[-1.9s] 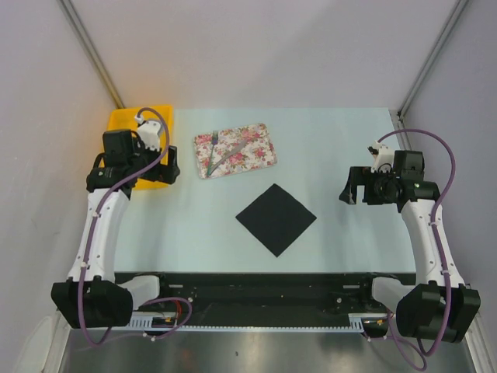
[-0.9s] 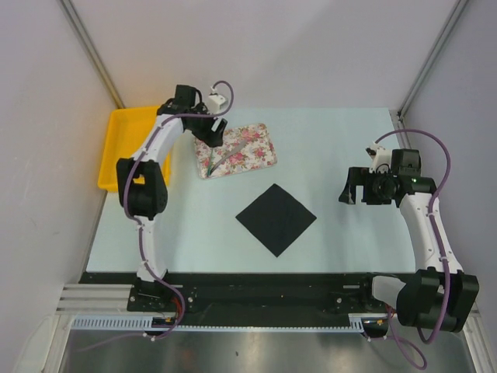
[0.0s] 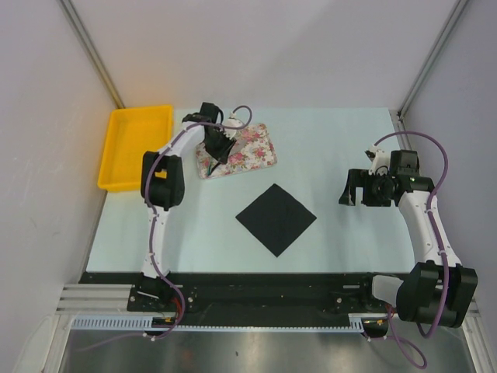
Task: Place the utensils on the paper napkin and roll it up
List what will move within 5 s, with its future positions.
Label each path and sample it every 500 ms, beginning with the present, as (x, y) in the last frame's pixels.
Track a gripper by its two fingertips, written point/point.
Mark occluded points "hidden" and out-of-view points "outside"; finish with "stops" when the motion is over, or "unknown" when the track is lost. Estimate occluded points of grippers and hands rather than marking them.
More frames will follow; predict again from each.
silver knife: (229, 156) (230, 156) (228, 154) (230, 156) (252, 176) (272, 197) (273, 207) stops
robot's left gripper: (222, 160)/(227, 163) (224, 161)/(225, 162) (228, 157)/(229, 157) (229, 152)/(230, 152) (251, 186)/(252, 186) (270, 204)/(271, 204) (272, 214)/(273, 214) (273, 214)/(274, 213) (273, 210)/(273, 210) (271, 210)/(274, 209) (266, 202)/(281, 201)

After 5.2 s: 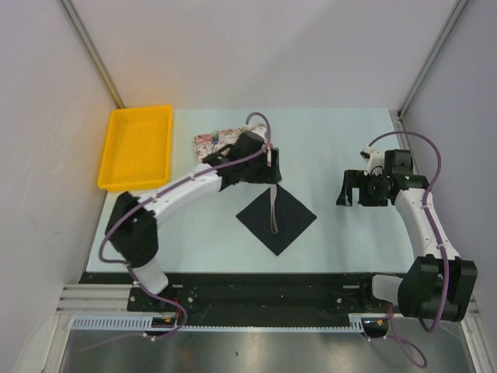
iridescent fork: (212, 153) (212, 153) (212, 153) (212, 153) (210, 153) (221, 163) (254, 191) (278, 204) (280, 200) (280, 204) (279, 204)
robot's left gripper: (260, 177)/(279, 178) (208, 133)/(221, 133) (208, 145)/(216, 146) (210, 152)/(213, 152) (211, 152)/(211, 152) (212, 142)/(212, 142) (256, 194)/(256, 194) (278, 201)/(278, 201) (279, 195)/(279, 195) (281, 200)/(281, 200) (278, 203)/(279, 203)

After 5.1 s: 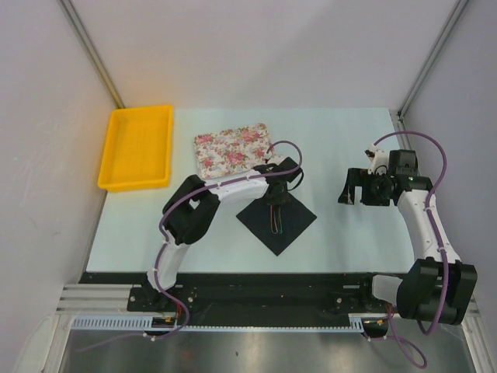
robot's left gripper: (278, 203)/(280, 203) (271, 183)/(290, 184) (244, 166)/(266, 186) (260, 230)/(262, 251) (273, 248)/(268, 262) (279, 248)/(277, 257) (278, 253)/(278, 254) (277, 256)/(277, 256) (281, 247)/(281, 247) (282, 227)/(282, 227) (277, 225)/(277, 225)
robot's right gripper: (340, 200)/(363, 201) (339, 199)/(362, 200) (327, 197)/(349, 193) (309, 204)/(328, 200) (307, 206)/(325, 204) (311, 202)/(329, 201) (311, 202)/(330, 201) (311, 202)/(330, 201) (311, 201)/(329, 200) (307, 202)/(324, 202) (301, 210)/(309, 212)

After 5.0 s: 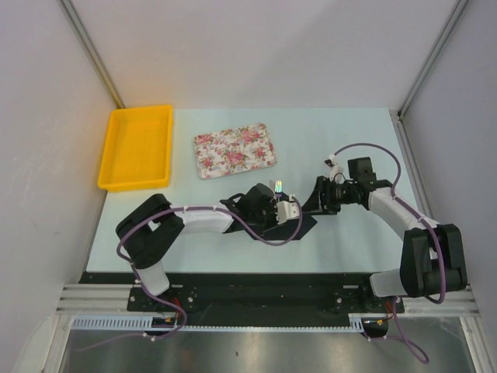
robot's left gripper: (277, 225)/(277, 225) (277, 223)/(277, 223) (277, 222)/(277, 222) (276, 219)/(278, 223) (270, 216)/(272, 218) (271, 233)/(271, 233) (269, 237)/(269, 237) (268, 236)/(268, 236) (268, 236)/(268, 236) (267, 237)/(267, 237) (278, 223)/(279, 223)
robot's right gripper: (301, 210)/(309, 212) (293, 221)/(297, 223) (288, 232)/(290, 233) (286, 236)/(286, 236) (286, 237)/(286, 237) (287, 236)/(287, 236) (287, 236)/(287, 236) (290, 235)/(290, 235) (286, 234)/(286, 234) stops

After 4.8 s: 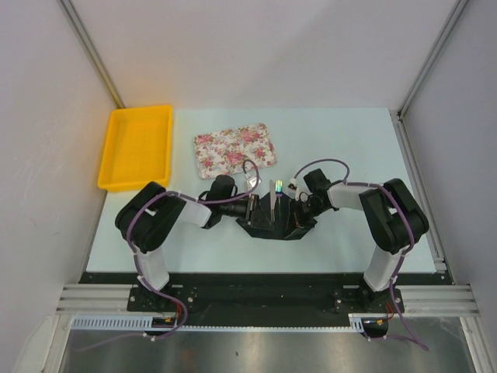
black paper napkin: (276, 217) (276, 217) (276, 217) (276, 217) (276, 217) (275, 217) (273, 217) (271, 217) (268, 217) stops
robot's right gripper: (285, 236)/(285, 236) (285, 233)/(285, 233) (285, 232)/(285, 232) (290, 227)/(290, 227) (308, 214)/(322, 220) (295, 214)/(305, 221) (289, 217)/(295, 223) (290, 221)/(291, 221) (280, 223)/(281, 224) (279, 222)/(280, 222) (276, 222)/(277, 222)

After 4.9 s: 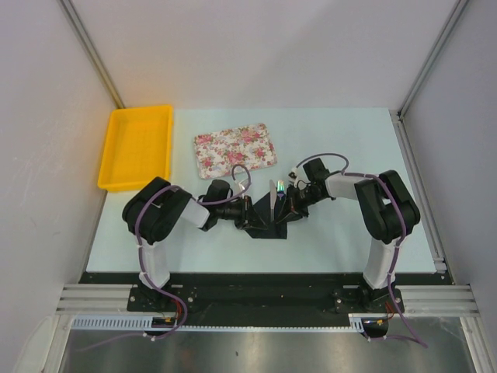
robot's left gripper: (267, 227)/(267, 227) (267, 228)/(267, 228) (265, 227)/(265, 227) (252, 215)/(256, 212) (253, 213)/(258, 210) (257, 217)/(261, 216) (256, 219)/(256, 219) (256, 218)/(256, 218) (255, 218)/(256, 218) (263, 212)/(265, 211) (267, 224)/(267, 224)
robot's right gripper: (277, 222)/(277, 222) (273, 222)/(273, 222) (269, 222)/(270, 223) (262, 217)/(271, 223) (262, 217)/(270, 222) (262, 217)/(270, 222) (268, 210)/(271, 212) stops

